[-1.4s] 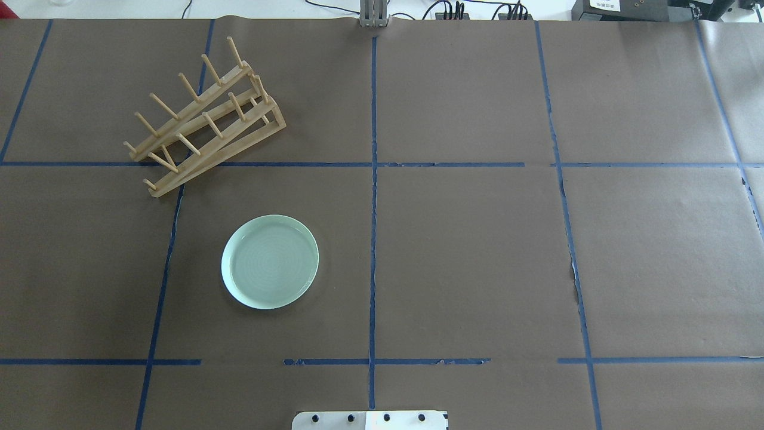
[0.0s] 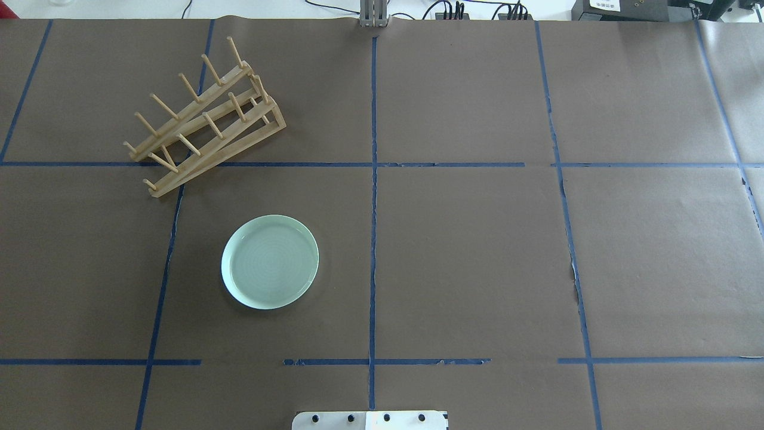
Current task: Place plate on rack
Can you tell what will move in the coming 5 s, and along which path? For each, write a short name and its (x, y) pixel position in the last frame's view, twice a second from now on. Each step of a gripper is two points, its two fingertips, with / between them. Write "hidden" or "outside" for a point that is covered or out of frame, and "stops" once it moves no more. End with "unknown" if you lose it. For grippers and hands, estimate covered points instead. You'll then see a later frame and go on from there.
pale green plate: (270, 262) (270, 262) (270, 262) (270, 262) (270, 262) (270, 262) (270, 262) (272, 261) (293, 207) (298, 98) (268, 39)
robot's left gripper: outside (96, 130)/(145, 124) (215, 174)/(263, 161) (265, 217)/(310, 203) (280, 244)/(322, 233) (298, 245)/(319, 240) (300, 247)/(319, 242) (317, 247)/(318, 247) (332, 185)/(333, 185) (322, 46)/(323, 45) outside

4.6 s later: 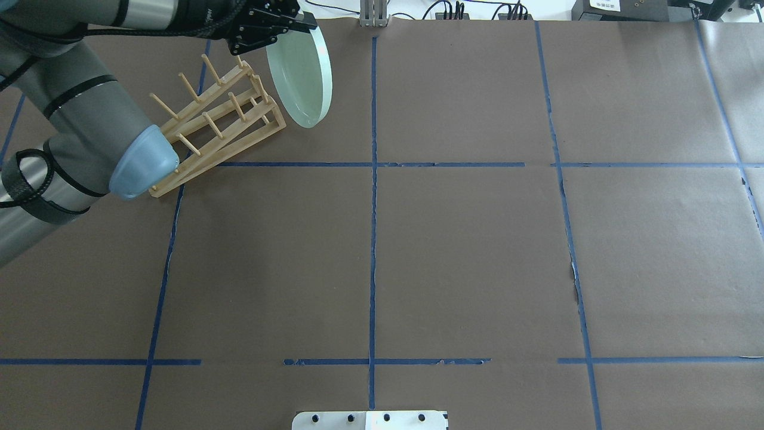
pale green plate: (300, 73) (256, 33) (207, 16) (207, 27) (223, 47) (230, 61) (233, 63) stops
robot's left gripper: (311, 24)/(312, 22) outside outside outside (220, 15)/(220, 14) (225, 36)/(226, 36) (223, 47)/(229, 33) (182, 86)/(206, 59) (76, 110)/(118, 103) outside outside

